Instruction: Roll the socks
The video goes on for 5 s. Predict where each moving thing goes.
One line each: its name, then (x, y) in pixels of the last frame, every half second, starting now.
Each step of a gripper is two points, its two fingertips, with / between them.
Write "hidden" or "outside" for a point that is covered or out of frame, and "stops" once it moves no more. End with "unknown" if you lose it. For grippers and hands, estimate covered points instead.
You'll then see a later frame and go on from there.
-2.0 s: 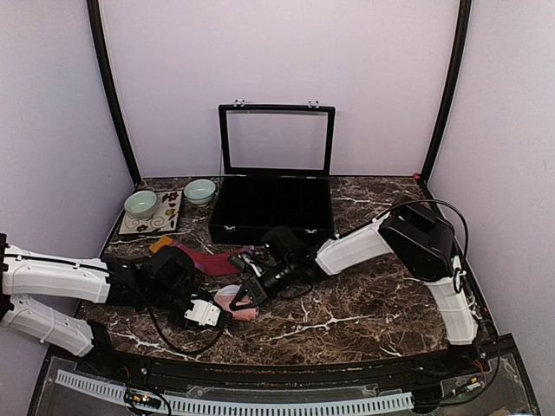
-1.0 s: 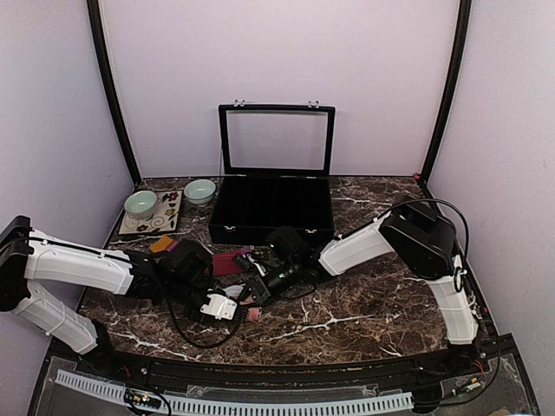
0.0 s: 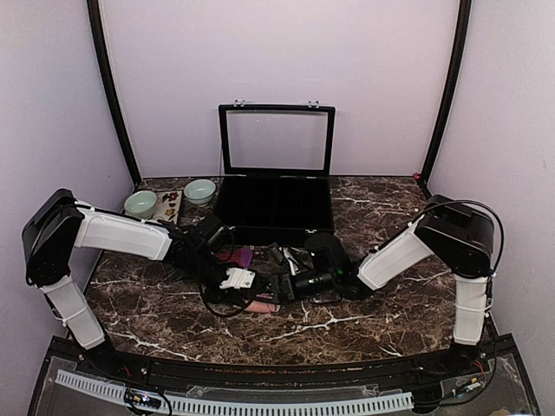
robot's left gripper: (245, 301)/(243, 307) (247, 302)/(245, 307) (247, 303)/(245, 307) (247, 302)/(245, 305) (247, 302)/(245, 306) (247, 302)/(245, 305) (246, 301)/(245, 304) (245, 300)/(243, 303) (241, 298)/(239, 304) (232, 290)/(230, 298) (205, 259)/(207, 272)
robot's right gripper: (254, 302)/(270, 301) (275, 302)/(298, 296) (326, 269)/(358, 266) (286, 298)/(308, 273) (254, 341)/(259, 306) (254, 327)/(256, 294) (252, 316)/(254, 289) (250, 307)/(252, 291) (250, 305)/(252, 297) (245, 305)/(247, 298) (246, 305)/(248, 299)

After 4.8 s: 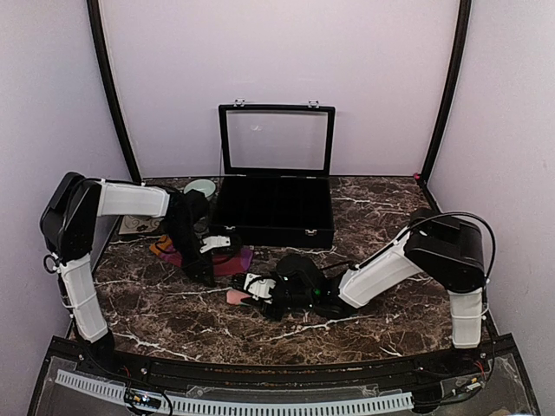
pink patterned sock: (249, 295) (245, 298) (245, 310) (246, 315) (248, 315) (249, 315) (250, 314) (251, 314) (251, 314) (251, 314) hidden
robot's left gripper: (213, 275)/(214, 285) (200, 242)/(202, 258) (198, 233)/(202, 257) (226, 293)/(214, 321) (243, 311)/(232, 336) (242, 300)/(235, 324) (239, 297)/(234, 319) (240, 295)/(235, 320) (238, 301)/(235, 316) (239, 306)/(238, 309) (243, 300)/(239, 314)
robot's right gripper: (246, 306)/(248, 299) (245, 310)/(246, 304) (245, 323)/(246, 319) (248, 318)/(249, 316) (248, 317)/(249, 315) stops

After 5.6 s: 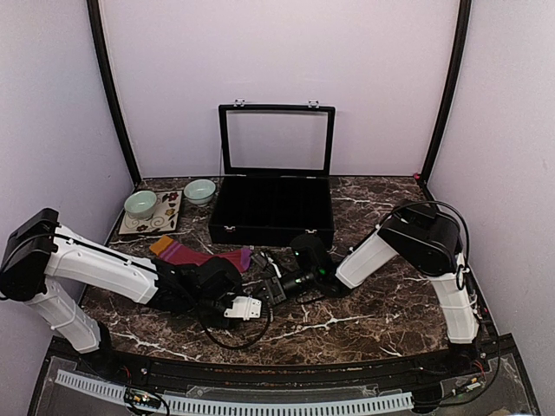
pink patterned sock: hidden hidden (250, 310) (254, 310) (267, 314) (263, 306) (261, 284) (259, 261) (255, 250) (246, 240) (239, 236)
robot's left gripper: (242, 294)/(239, 320) (245, 297)/(244, 320) (245, 300)/(244, 309) (254, 303)/(253, 312) (261, 309)/(260, 317) (256, 303)/(254, 311) (252, 279)/(251, 285) (258, 265)/(256, 268) (255, 255)/(252, 258) (246, 246)/(241, 248) (239, 243)/(233, 244)
robot's right gripper: (249, 310)/(251, 310) (249, 309)/(251, 309) (249, 308)/(251, 308) (254, 304)/(261, 302) (272, 300)/(286, 294) (294, 296)/(315, 287) (325, 276)/(349, 268) (319, 233)/(344, 230) (261, 234)/(284, 215) (248, 245)/(259, 223) (240, 237)/(243, 226)

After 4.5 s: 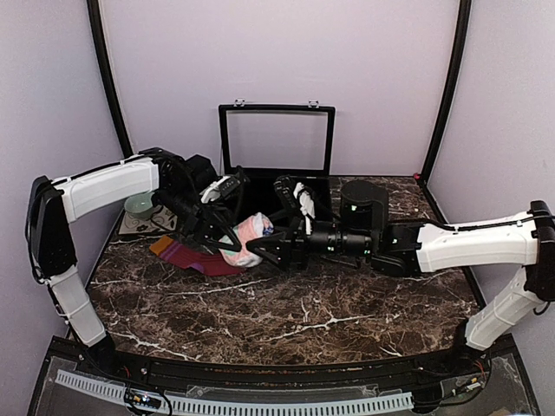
pink patterned sock: (246, 240) (239, 236) (244, 230) (274, 194) (270, 184) (264, 183) (270, 187) (278, 186) (276, 182) (271, 185) (270, 186)
black box with glass lid: (273, 192) (273, 192) (273, 192) (273, 192) (273, 192) (273, 192) (274, 193) (288, 200) (305, 210) (310, 214) (310, 214)
robot's left gripper: (246, 246)/(241, 248) (239, 243)/(233, 244) (238, 228)/(218, 235) (204, 194)/(214, 201) (207, 202)/(218, 207) (211, 202)/(222, 206) (219, 205)/(224, 207) (228, 209)/(232, 211) (245, 229)/(251, 231) (217, 228)/(224, 231) (197, 230)/(204, 234)
robot's right gripper: (248, 245)/(259, 223) (240, 237)/(243, 226) (243, 229)/(248, 221) (274, 187)/(282, 183) (271, 180)/(278, 176) (259, 180)/(266, 176) (265, 191)/(272, 187) (275, 178)/(282, 175) (273, 178)/(280, 174) (269, 184)/(275, 180) (266, 186)/(272, 182)

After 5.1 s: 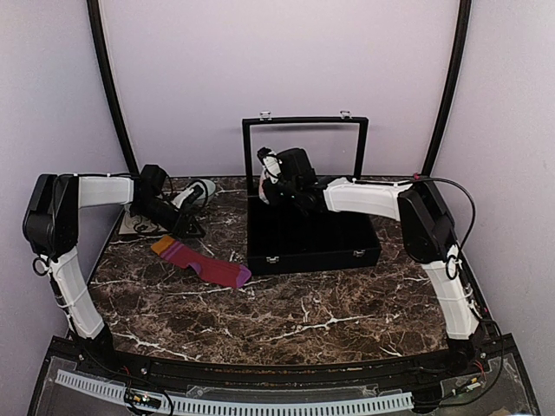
pink patterned sock: (270, 186) (266, 194) (265, 196) (264, 206) stops
robot's right gripper: (265, 186)/(271, 182) (262, 196)/(268, 192) (262, 198)/(267, 194) (261, 212)/(267, 207) (259, 208)/(264, 204) (260, 209)/(265, 204) (259, 213)/(266, 204) (259, 215)/(268, 203) (263, 210)/(273, 200) (262, 214)/(270, 204) (261, 214)/(269, 203)

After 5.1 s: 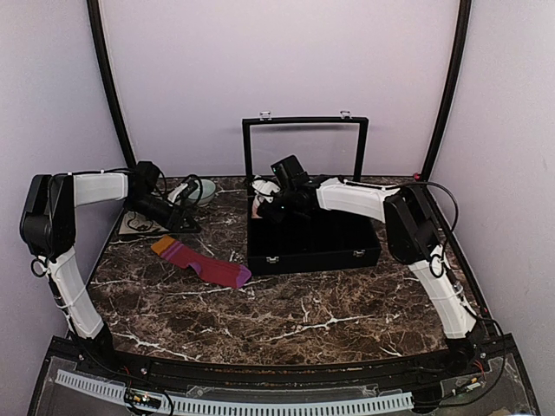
pink patterned sock: (261, 206) (261, 206) (261, 206) (261, 206) (261, 206) (261, 206) (261, 206) (260, 204) (260, 202) (257, 196) (255, 189)
red sock with orange cuff: (201, 263) (201, 263) (201, 263) (201, 263) (201, 263) (202, 264) (203, 266) (205, 268) (207, 271) stops
black box with glass lid: (310, 214) (310, 214) (310, 214) (310, 214) (310, 214) (310, 214) (310, 214) (308, 212) (307, 209) (303, 202) (300, 194)
robot's left gripper: (194, 227)/(200, 230) (192, 228)/(198, 230) (189, 229)/(195, 232) (187, 240)/(192, 244) (182, 253)/(187, 258) (182, 257)/(187, 263) (183, 262)/(188, 269) (187, 272)/(190, 279) (189, 276)/(192, 283) (192, 273)/(195, 281) (201, 280)/(203, 288)
robot's right gripper: (260, 214)/(268, 203) (260, 216)/(273, 198) (270, 211)/(288, 190) (267, 190)/(283, 178) (262, 196)/(278, 185) (261, 184)/(286, 169) (293, 209)/(316, 195) (303, 263)/(323, 240) (311, 278)/(322, 264) (302, 263)/(314, 252) (278, 268)/(294, 257)

